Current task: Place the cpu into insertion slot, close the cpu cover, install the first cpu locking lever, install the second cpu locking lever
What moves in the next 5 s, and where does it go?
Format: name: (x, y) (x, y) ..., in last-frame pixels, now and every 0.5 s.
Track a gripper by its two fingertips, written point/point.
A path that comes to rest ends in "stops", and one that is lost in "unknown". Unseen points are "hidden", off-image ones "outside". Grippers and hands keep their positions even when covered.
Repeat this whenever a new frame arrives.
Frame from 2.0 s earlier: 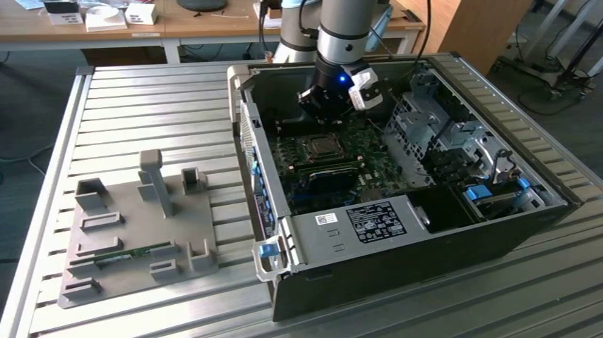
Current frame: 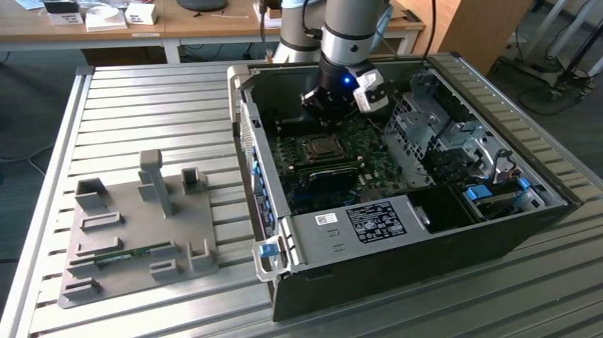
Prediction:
gripper: (330, 131)/(329, 131) (333, 137)/(333, 137) (335, 140)/(335, 140) (336, 143)/(335, 143) (332, 147)/(331, 147) (328, 148)/(328, 148) stops

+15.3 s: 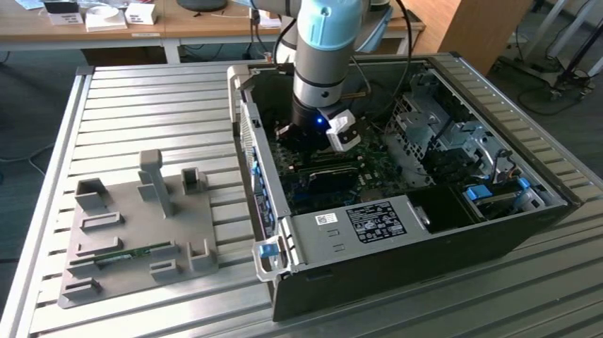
gripper: (308, 159)/(307, 159) (308, 159)/(307, 159) (308, 159)/(307, 159) (308, 156)/(308, 156) (308, 155)/(308, 156) (311, 155)/(311, 155) (313, 154)/(312, 154) (313, 150)/(313, 150) (314, 147)/(313, 147) (317, 146)/(317, 146) (323, 145)/(322, 145)

